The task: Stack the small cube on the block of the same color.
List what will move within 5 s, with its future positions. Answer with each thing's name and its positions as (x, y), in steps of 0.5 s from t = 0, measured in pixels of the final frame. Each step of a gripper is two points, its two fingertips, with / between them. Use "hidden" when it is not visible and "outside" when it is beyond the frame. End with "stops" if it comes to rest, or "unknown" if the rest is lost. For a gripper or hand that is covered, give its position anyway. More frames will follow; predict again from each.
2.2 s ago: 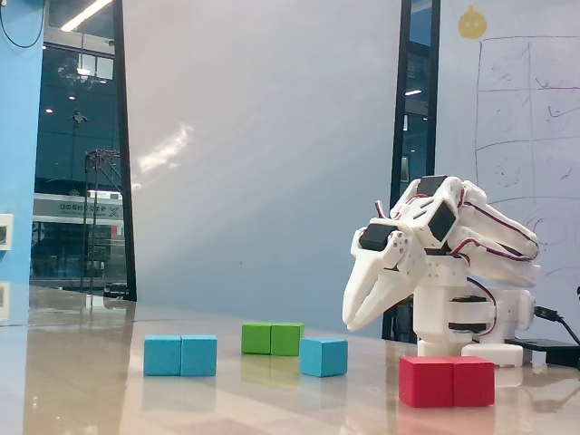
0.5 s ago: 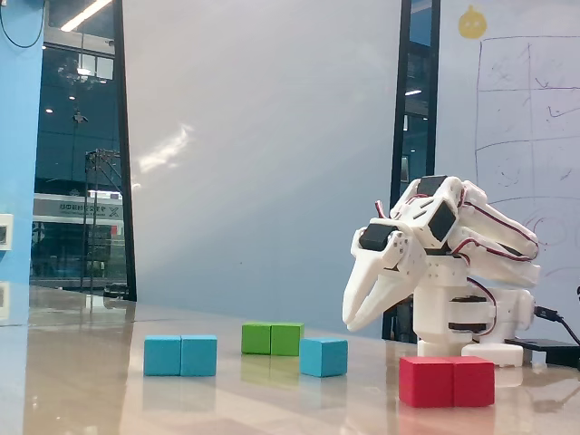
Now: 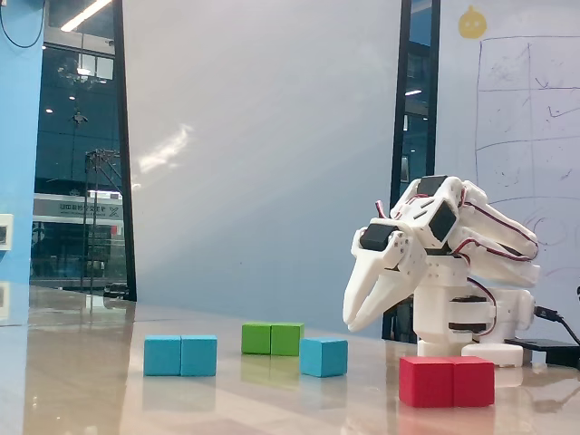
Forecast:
gripper: (351, 326)/(351, 326) (352, 328)/(352, 328) (345, 270)/(345, 270) (345, 254)/(345, 254) (345, 317)/(345, 317) (354, 331)/(323, 327) (338, 334)/(287, 325) (344, 342)/(297, 337) (345, 360)/(299, 357) (343, 363)/(300, 359) (331, 363)/(306, 359)

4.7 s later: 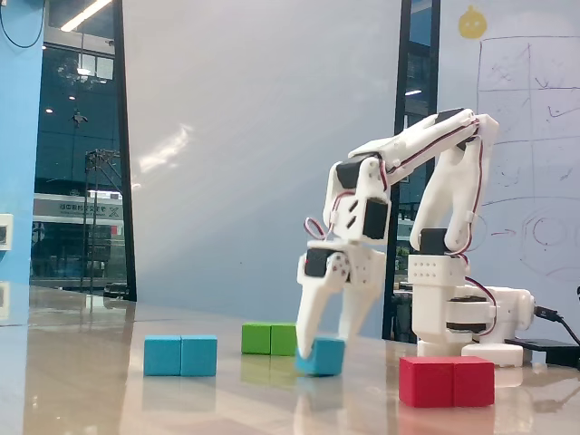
small blue cube: (320, 356) (318, 351) (294, 300) (234, 273) (199, 307) (200, 320) (198, 320) stops
gripper: (334, 363)/(308, 359) (331, 363)/(306, 359) (312, 297)/(286, 292) (247, 281)/(219, 274) (213, 310)/(185, 305) (215, 324)/(187, 322) (210, 329)/(177, 325) (212, 330)/(140, 324) (202, 323)/(130, 316) (206, 297)/(140, 284) (293, 283)/(289, 281)

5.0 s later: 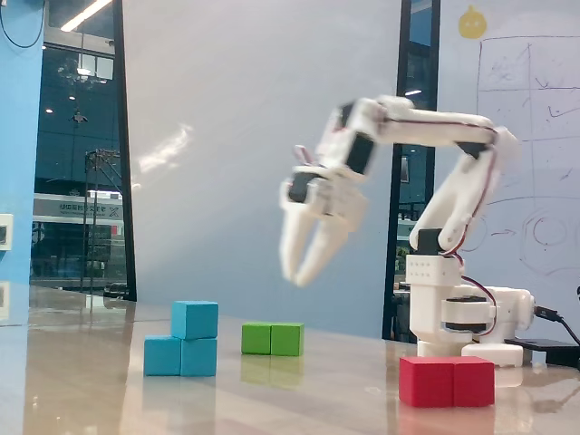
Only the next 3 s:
gripper: (293, 283)/(289, 281) (355, 331)/(354, 330) stops

